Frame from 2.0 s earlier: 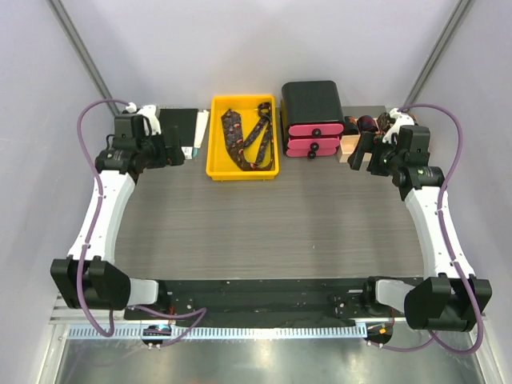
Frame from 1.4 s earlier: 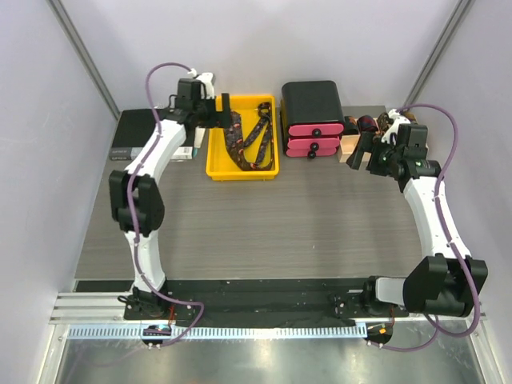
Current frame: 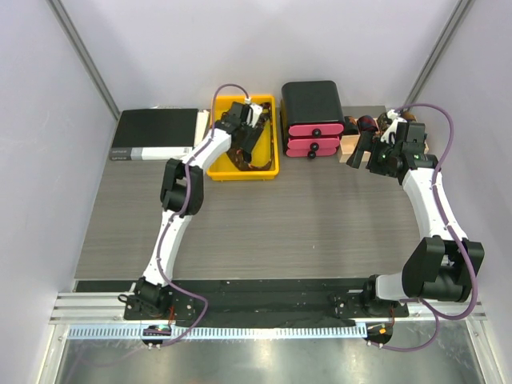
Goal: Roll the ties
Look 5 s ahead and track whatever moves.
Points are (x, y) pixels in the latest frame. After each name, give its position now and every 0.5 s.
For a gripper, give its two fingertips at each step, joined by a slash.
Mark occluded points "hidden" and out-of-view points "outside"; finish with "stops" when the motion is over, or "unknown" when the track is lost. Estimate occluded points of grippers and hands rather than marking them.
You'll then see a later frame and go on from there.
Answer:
dark floral tie: (247, 138) (243, 139) (243, 139) (243, 139) (208, 118) (158, 105) (203, 146) (276, 221) (282, 226) stops
robot's left gripper: (230, 136)/(249, 147) (218, 134)/(241, 140) (226, 143)/(242, 151) (225, 148)/(228, 149) (204, 101)/(204, 101) (139, 38)/(140, 38) (275, 130)/(276, 131) (292, 192)/(292, 192) (267, 180)/(279, 187) (229, 226)/(230, 246) (231, 230)/(230, 248)
robot's right gripper: (349, 162)/(375, 168) (349, 162)/(375, 169) (349, 162)/(375, 169) (350, 163)/(376, 170) (354, 160)/(381, 166) (352, 149)/(378, 153) (357, 143)/(382, 148) (352, 165)/(375, 166) (330, 185)/(353, 178) (283, 215)/(303, 200) (280, 215)/(293, 205)

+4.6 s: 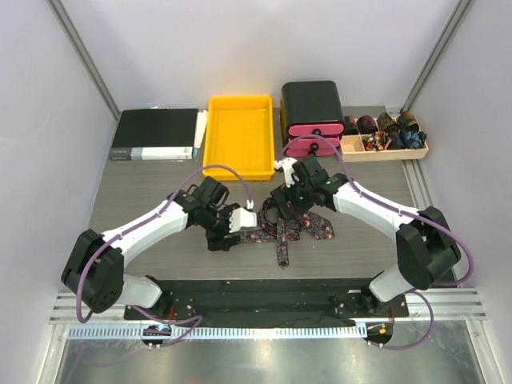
dark floral tie: (282, 226) (281, 222) (280, 218) (289, 220) (290, 226) (284, 221) (284, 222) (282, 227) (277, 228) (273, 218) (272, 217)
robot's left gripper: (229, 229)/(229, 249) (229, 234)/(228, 246) (204, 223)/(204, 223) (187, 211)/(188, 211) (181, 216)/(181, 216) (170, 203)/(185, 216) (183, 206)/(189, 226) (182, 226)/(182, 226) (178, 226)/(178, 227) (172, 231)/(172, 231) (171, 231)/(174, 234)
robot's right gripper: (281, 215)/(300, 201) (284, 213)/(291, 208) (324, 204)/(324, 204) (342, 225)/(342, 224) (339, 226)/(339, 225) (335, 220)/(336, 219) (335, 220)/(335, 219) (337, 229)/(337, 229) (333, 226)/(334, 223) (347, 209)/(354, 200) (357, 204)/(361, 200)

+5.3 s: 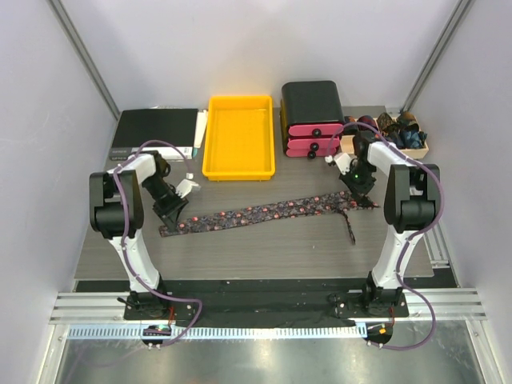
dark floral tie: (272, 213) (272, 222) (272, 222) (272, 222) (272, 222) (272, 221) (273, 221) (274, 220) (274, 221) (275, 224) (277, 225)
robot's left gripper: (171, 229)/(174, 231) (170, 222)/(176, 229) (170, 202)/(183, 216) (173, 212)/(182, 224) (172, 211)/(182, 226) (172, 211)/(182, 225) (172, 210)/(178, 227) (182, 213)/(182, 231) (201, 221)/(199, 233) (197, 229)/(197, 229) (192, 223)/(192, 224)
robot's right gripper: (359, 202)/(360, 201) (363, 201)/(372, 194) (356, 237)/(363, 230) (354, 223)/(354, 222) (354, 240)/(360, 232) (359, 219)/(360, 219) (362, 219)/(362, 218) (361, 219)/(362, 216) (362, 223)/(364, 220) (366, 229)/(368, 224) (368, 231)/(370, 227)

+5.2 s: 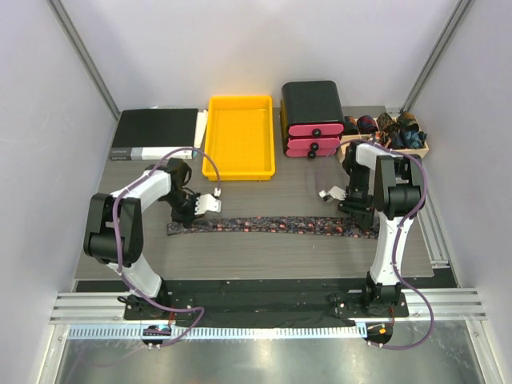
dark floral tie: (278, 226) (280, 224) (280, 224) (280, 224) (280, 224) (282, 224) (284, 224) (289, 222) (297, 216) stops
robot's left gripper: (190, 222)/(190, 225) (189, 214)/(188, 226) (190, 215)/(191, 228) (190, 216)/(191, 229) (190, 217)/(190, 230) (189, 217)/(190, 231) (189, 215)/(191, 237) (195, 218)/(195, 227) (199, 194)/(204, 218) (197, 172)/(207, 196) (193, 206)/(194, 224)
robot's right gripper: (368, 232)/(370, 226) (366, 205)/(370, 195) (368, 216)/(372, 206) (370, 214)/(370, 214) (372, 227)/(372, 226) (371, 212)/(373, 203) (358, 225)/(361, 211) (365, 229)/(369, 217) (362, 203)/(372, 183) (312, 179)/(324, 154) (261, 203)/(267, 197)

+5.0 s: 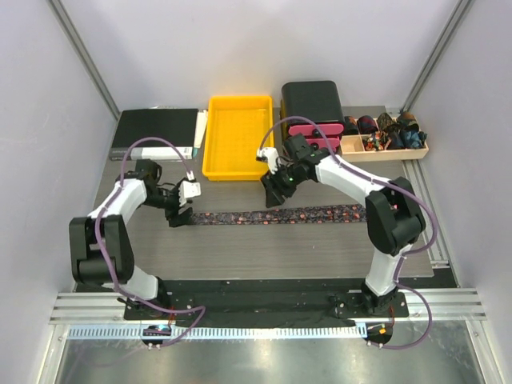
dark floral tie: (298, 215) (300, 215) (308, 215) (331, 214) stops
robot's left gripper: (192, 204)/(194, 223) (190, 211)/(189, 229) (198, 213)/(195, 233) (218, 209)/(217, 230) (233, 212)/(234, 232) (233, 214)/(233, 232) (233, 218)/(233, 225) (233, 213)/(233, 218) (230, 212)/(234, 227) (220, 216)/(232, 214) (228, 216)/(233, 213)
robot's right gripper: (267, 206)/(274, 197) (223, 206)/(224, 206) (242, 219)/(243, 219) (278, 222)/(279, 222) (273, 217)/(275, 217) (271, 220)/(273, 220) (270, 220)/(272, 220) (265, 214)/(267, 215) (259, 220)/(262, 221) stops

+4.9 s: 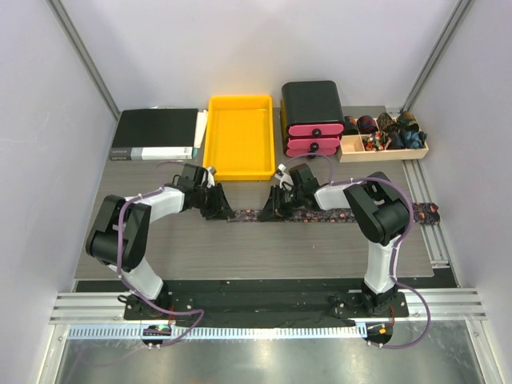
robot's left gripper: (227, 217)/(234, 214) (230, 212)/(230, 212) (244, 206)/(244, 206) (257, 210)/(257, 210) (257, 211)/(257, 211) (258, 211)/(258, 211) (260, 213)/(261, 213) (246, 208)/(255, 207) (242, 206)/(245, 220) (246, 212)/(247, 222) (247, 214)/(247, 218)
robot's right gripper: (259, 219)/(262, 220) (258, 219)/(261, 220) (256, 219)/(259, 220) (256, 219)/(259, 220) (260, 221)/(267, 223) (267, 213)/(275, 215) (266, 213)/(272, 215) stops

